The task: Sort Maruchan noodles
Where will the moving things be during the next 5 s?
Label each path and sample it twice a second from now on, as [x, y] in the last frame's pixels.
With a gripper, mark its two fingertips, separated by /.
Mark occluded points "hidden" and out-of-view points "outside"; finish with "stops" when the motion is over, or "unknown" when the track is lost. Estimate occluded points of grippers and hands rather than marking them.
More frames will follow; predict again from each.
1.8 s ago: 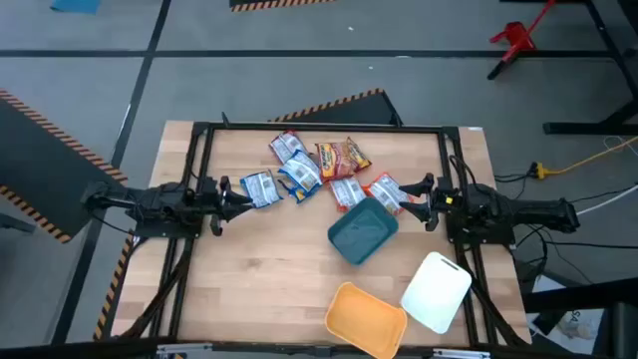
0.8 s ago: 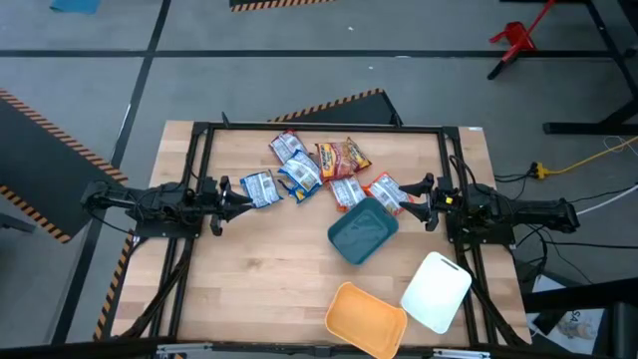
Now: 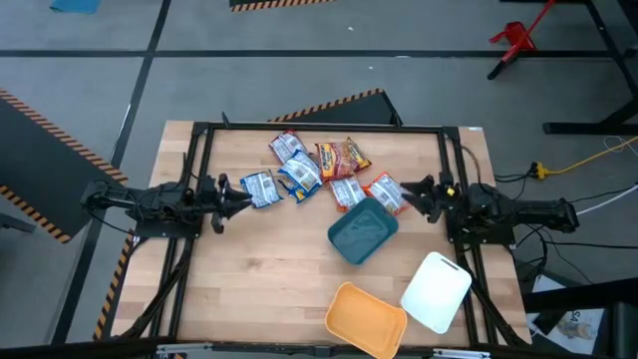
orange and white noodle packet: [389, 194] [389, 194] [389, 194] [389, 194] [390, 194] [390, 194] [390, 189] [396, 182] [420, 210] [442, 245] [449, 270]
robot's left gripper: [252, 196]/[251, 201] [241, 171]/[242, 175] [236, 162]/[236, 166] [234, 159]/[235, 163] stops
robot's right gripper: [400, 193]/[400, 184] [411, 163]/[415, 156] [383, 159]/[398, 156] [381, 171]/[396, 168] [376, 177]/[391, 175] [379, 182]/[389, 181] [385, 175]/[385, 175] [387, 159]/[387, 159] [410, 190]/[410, 190] [418, 234]/[418, 234] [418, 268]/[418, 268]

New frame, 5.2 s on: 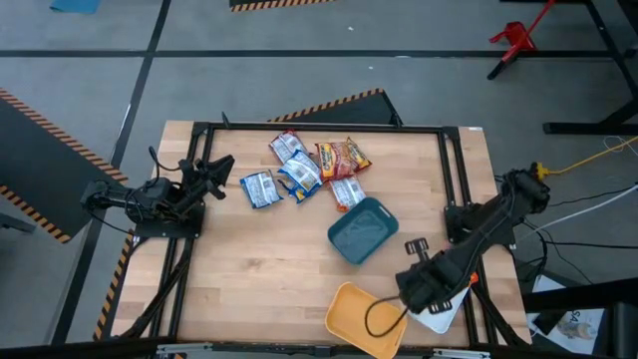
orange and white noodle packet: [448, 278] [437, 284] [432, 291] [432, 293] [431, 295] stops
robot's right gripper: [419, 277]/[419, 277] [418, 296]/[418, 296] [412, 303]/[412, 303] [412, 303]/[411, 303] [421, 300]/[419, 294] [421, 263]/[421, 249] [363, 181]/[375, 168] [341, 181]/[357, 168] [335, 178]/[351, 167] [340, 175]/[347, 170] [343, 171]/[343, 170]

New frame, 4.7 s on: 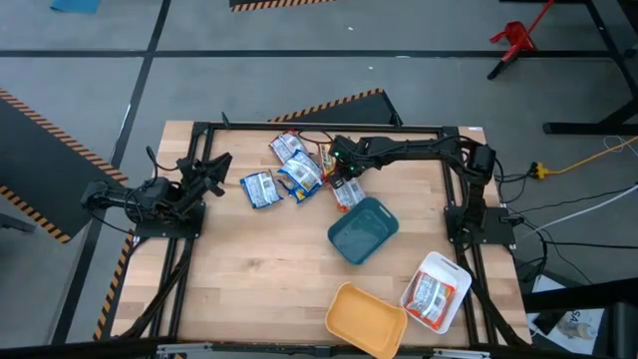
red and yellow noodle packet: [336, 163] [336, 155] [337, 175] [350, 241] [359, 288] [361, 306] [364, 315] [365, 320] stops
robot's right gripper: [343, 173]/[343, 173] [344, 166]/[344, 166] [347, 180]/[347, 180] [365, 256]/[365, 256] [385, 303]/[385, 303] [380, 311]/[380, 311] [384, 316]/[384, 316] [383, 318]/[383, 318] [387, 323]/[387, 321] [388, 320]/[385, 304] [356, 242]/[358, 225]

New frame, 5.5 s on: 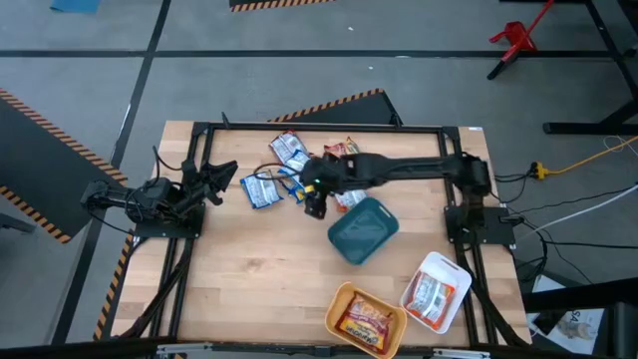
blue and white noodle packet: [303, 173] [303, 173] [304, 172] [306, 171] [306, 173] [303, 181] [303, 186] [306, 186] [308, 185] [306, 190] [304, 201]
robot's right gripper: [305, 200]/[312, 179] [300, 193]/[309, 172] [300, 186]/[311, 167] [307, 181]/[312, 173] [308, 181]/[308, 180] [306, 181]/[306, 181] [306, 196]/[309, 191] [303, 205]/[314, 188] [308, 200]/[316, 191] [311, 202]/[311, 202] [304, 207]/[304, 207]

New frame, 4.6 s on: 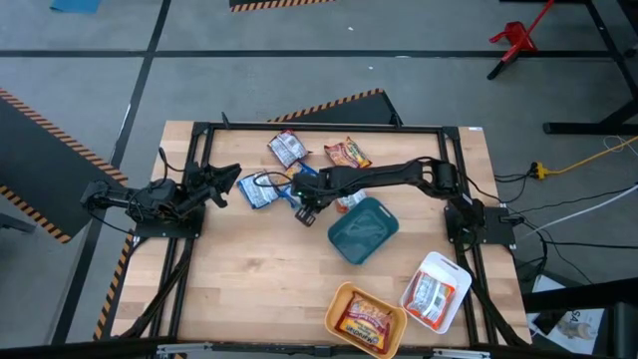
blue and white noodle packet: [305, 191] [304, 203] [303, 202] [303, 201] [302, 202] [303, 206] [304, 211] [306, 211] [308, 212] [307, 217] [305, 220]
robot's right gripper: [311, 204]/[311, 204] [304, 205]/[304, 205] [299, 217]/[306, 202] [306, 213]/[316, 198] [311, 208]/[312, 208] [306, 207]/[306, 207] [280, 201]/[286, 192] [289, 212]/[300, 197] [298, 208]/[303, 202] [295, 210]/[295, 210] [298, 214]/[299, 212]

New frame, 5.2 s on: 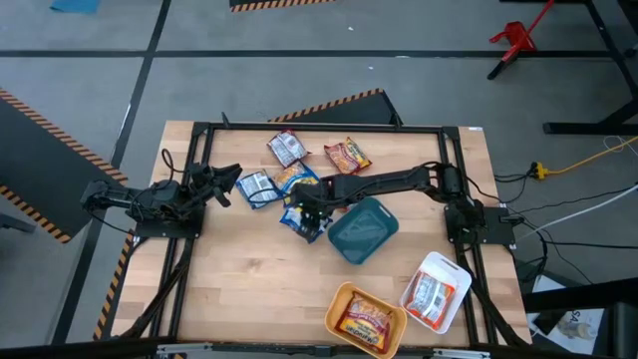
blue and white noodle packet: [304, 219] [300, 218] [300, 221] [300, 216] [299, 211] [305, 209] [332, 218] [356, 229] [359, 235] [361, 240] [362, 240]
robot's right gripper: [305, 224]/[310, 212] [302, 231]/[312, 214] [305, 233]/[313, 220] [308, 232]/[311, 227] [305, 222]/[305, 221] [320, 205]/[320, 205] [344, 209]/[344, 209] [372, 215]/[372, 215] [369, 221]/[369, 220] [375, 232]/[369, 225] [343, 212]/[338, 196]

